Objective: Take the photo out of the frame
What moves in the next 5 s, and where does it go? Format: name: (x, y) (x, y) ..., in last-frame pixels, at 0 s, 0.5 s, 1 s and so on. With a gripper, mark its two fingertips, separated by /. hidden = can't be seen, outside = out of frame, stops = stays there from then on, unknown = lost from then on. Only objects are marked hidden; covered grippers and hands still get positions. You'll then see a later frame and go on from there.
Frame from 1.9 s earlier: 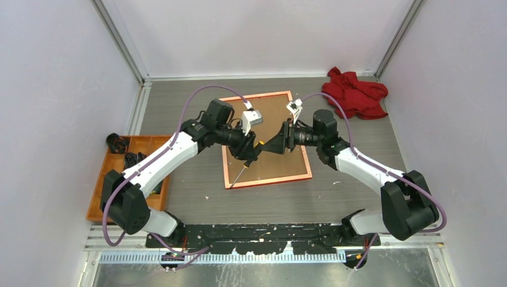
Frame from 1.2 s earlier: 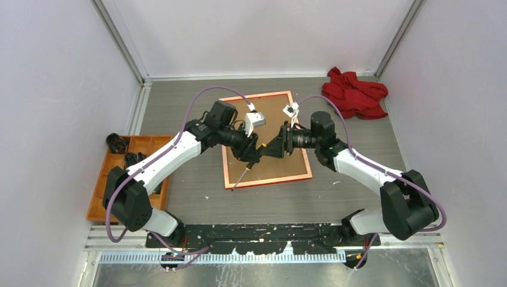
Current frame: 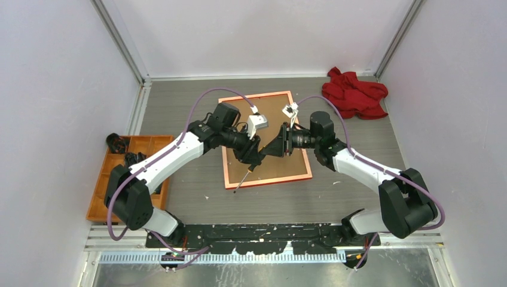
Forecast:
black and yellow screwdriver: (252, 166) (253, 166) (258, 163) (274, 140) (276, 137) (277, 139) (273, 148) (264, 165) (265, 156) (265, 147) (267, 146)
robot's left gripper: (259, 158)/(261, 162) (259, 158)/(261, 162) (250, 150)/(258, 163) (249, 151)/(256, 167) (253, 156)/(257, 167) (257, 162)/(257, 163) (253, 164)/(253, 164) (251, 160)/(251, 161) (251, 139)/(251, 139) (251, 135)/(251, 135) (240, 130)/(245, 135)
robot's right gripper: (261, 152)/(263, 150) (261, 153)/(263, 150) (269, 147)/(270, 145) (289, 127)/(290, 126) (292, 124)/(292, 123) (292, 125)/(292, 124) (289, 136)/(291, 130) (285, 146)/(287, 138) (277, 158)/(279, 149) (273, 162)/(276, 155) (277, 158)/(278, 155)

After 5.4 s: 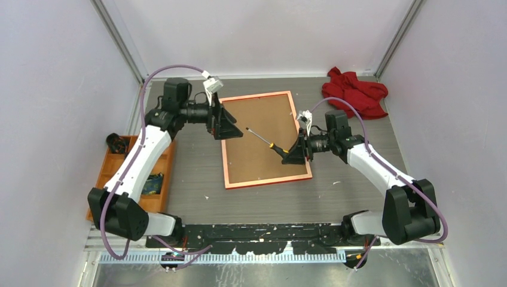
black and yellow screwdriver: (272, 147) (273, 153) (273, 157) (274, 159) (275, 147) (279, 129) (282, 125) (282, 127) (279, 132) (281, 135) (293, 131)
robot's left gripper: (237, 122)/(243, 134) (255, 144)/(258, 159) (257, 149)/(258, 155) (258, 153)/(258, 153) (258, 145)/(258, 146) (259, 128)/(260, 128) (263, 128)/(263, 128) (264, 131)/(265, 131) (264, 133)/(264, 133) (240, 119)/(248, 124) (212, 126)/(226, 137)
robot's right gripper: (283, 161)/(284, 157) (283, 167)/(284, 163) (283, 169)/(283, 165) (284, 171)/(284, 166) (285, 145)/(288, 138) (286, 134)/(288, 129) (287, 127)/(288, 123) (284, 128)/(285, 125) (284, 128)/(284, 127) (287, 131)/(288, 129) (296, 130)/(299, 128)

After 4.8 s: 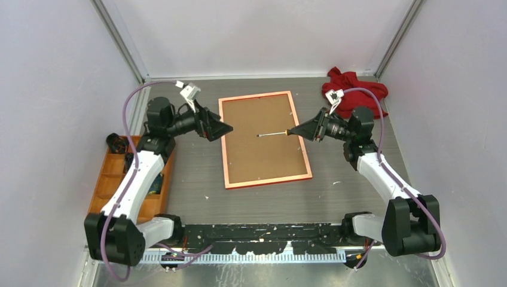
black and yellow screwdriver: (287, 132) (304, 131) (314, 138) (316, 139) (296, 127) (275, 127) (263, 135) (255, 142) (247, 150) stops
robot's left gripper: (220, 117)/(232, 127) (206, 136)/(222, 145) (204, 138)/(221, 145) (203, 136)/(220, 143) (211, 132)/(227, 134) (212, 128)/(226, 127) (217, 135)/(227, 134) (218, 135)/(225, 134) stops
robot's right gripper: (292, 130)/(294, 128) (306, 129)/(310, 126) (318, 135)/(325, 132) (314, 138)/(321, 134) (293, 125)/(299, 121) (279, 126)/(286, 122) (253, 133)/(258, 129) (249, 140)/(254, 137) (247, 147)/(252, 144) stops

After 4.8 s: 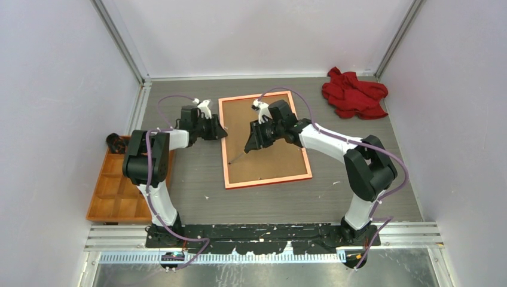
black and yellow screwdriver: (246, 152) (245, 152) (244, 152) (243, 151) (244, 147) (247, 140) (247, 140) (249, 141) (257, 128) (249, 112) (255, 123)
robot's left gripper: (222, 134)/(227, 134) (222, 134)/(227, 134) (222, 134)/(226, 134) (222, 134)/(226, 134) (222, 134)/(226, 134) (222, 134)/(226, 134) (222, 133)/(226, 133) (222, 135)/(227, 135) (221, 134)/(229, 133) (215, 113)/(223, 111) (222, 115)/(228, 114)
robot's right gripper: (246, 148)/(251, 146) (246, 148)/(251, 146) (245, 147)/(251, 145) (244, 146)/(249, 144) (244, 143)/(250, 140) (245, 138)/(252, 135) (246, 139)/(252, 136) (248, 139)/(254, 136) (256, 126)/(263, 124) (247, 104)/(254, 103) (255, 119)/(262, 119)

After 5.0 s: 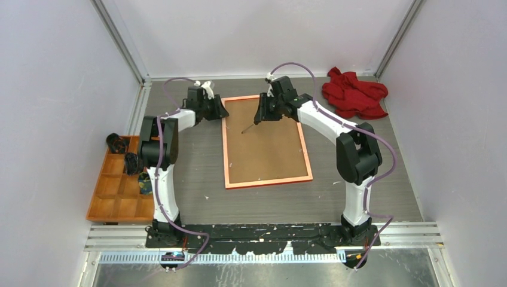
black and yellow screwdriver: (255, 124) (253, 124) (245, 129) (245, 128) (245, 128) (243, 131) stops
wooden picture frame with brown backing: (263, 139) (262, 141) (264, 147) (266, 152) stops
robot's left gripper: (222, 115)/(228, 114) (220, 122)/(224, 121) (221, 126)/(225, 126) (225, 129)/(229, 129) stops
robot's right gripper: (256, 119)/(262, 119) (254, 119)/(260, 119) (247, 123)/(253, 124) (246, 123)/(252, 123) (246, 123)/(252, 123) (244, 128)/(249, 128) stops

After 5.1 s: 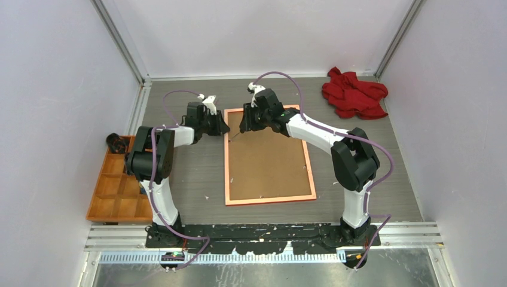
black and yellow screwdriver: (242, 132) (242, 132) (242, 131) (242, 131) (242, 131) (242, 130) (242, 130) (243, 130) (245, 128) (248, 126) (258, 117)
robot's right gripper: (242, 126)/(248, 125) (243, 126)/(249, 125) (242, 126)/(249, 125) (243, 125)/(249, 125) (243, 125)/(249, 125) (244, 124)/(250, 125) (244, 124)/(251, 125) (244, 124)/(251, 124) (245, 122)/(252, 123) (250, 120)/(256, 121) (259, 112)/(266, 112)

